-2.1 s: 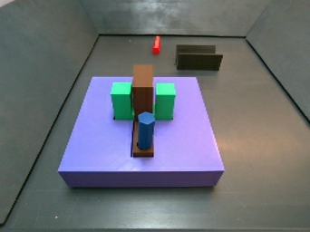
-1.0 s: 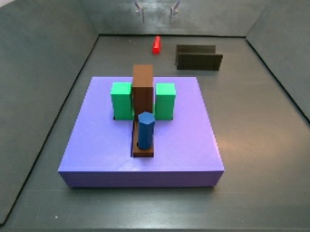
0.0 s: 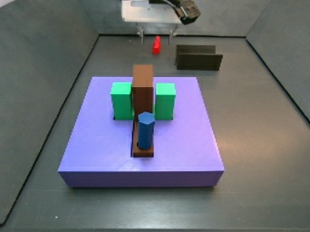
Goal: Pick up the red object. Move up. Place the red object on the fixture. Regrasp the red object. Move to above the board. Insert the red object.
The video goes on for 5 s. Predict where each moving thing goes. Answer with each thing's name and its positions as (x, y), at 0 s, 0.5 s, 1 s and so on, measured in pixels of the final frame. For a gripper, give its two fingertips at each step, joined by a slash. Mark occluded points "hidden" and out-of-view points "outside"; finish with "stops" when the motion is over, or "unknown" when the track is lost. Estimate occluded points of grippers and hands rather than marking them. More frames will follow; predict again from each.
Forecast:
red peg: (156, 46) (156, 46) (156, 45) (156, 46) (155, 46) (154, 41) (154, 31) (161, 22) (175, 11) (186, 12) (195, 24)
gripper: (169, 43)/(144, 43) (168, 50)/(143, 49) (161, 50)/(150, 50) (162, 51)/(151, 50) (160, 52)/(148, 51) (159, 50)/(148, 50) (160, 36)/(148, 36) (168, 24)/(156, 24) (183, 12)/(169, 12) (194, 10)/(179, 10) (204, 23)/(189, 23)

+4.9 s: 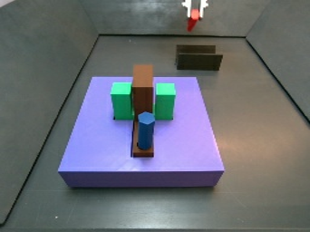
red peg: (193, 20) (203, 40) (203, 46) (203, 49) stops
gripper: (202, 18)/(187, 19) (212, 37)/(197, 38) (212, 44)/(198, 45) (218, 49)/(192, 50) (226, 31)/(193, 32) (225, 33)/(192, 34) (228, 31)/(196, 33) (226, 29)/(195, 34) (222, 31)/(189, 36) (217, 42)/(186, 46) (221, 45)/(191, 48)

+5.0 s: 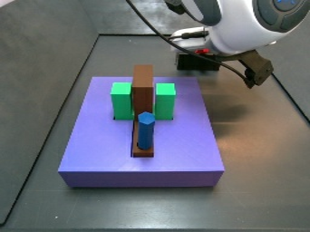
gripper: (221, 45)/(191, 48) (219, 47)/(189, 50) (210, 48)/(197, 49) (210, 48)/(197, 50) (208, 51)/(194, 53) (215, 39)/(200, 41) outside outside outside outside outside

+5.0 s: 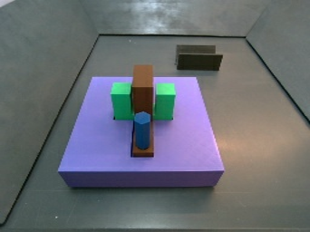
red peg: hidden hidden (170, 1) (170, 5) (165, 15) (157, 34) (151, 48) (145, 57) (144, 60) (140, 60) (145, 59)
gripper: outside outside outside outside (174, 6)/(156, 2) (163, 29)/(148, 24) (159, 45)/(144, 39) (148, 51)/(135, 44) (151, 55)/(139, 48) (145, 56)/(132, 49) (150, 55)/(137, 48)

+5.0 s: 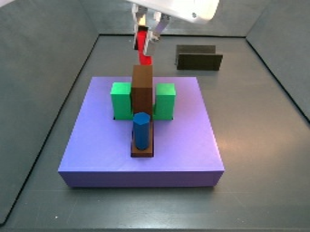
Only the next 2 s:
red peg: (145, 59) (143, 61) (142, 66) (142, 79) (143, 81)
gripper: (150, 55)/(137, 48) (148, 56)/(135, 49) (146, 63)/(134, 55) (149, 76)/(137, 69) (150, 77)/(137, 70)

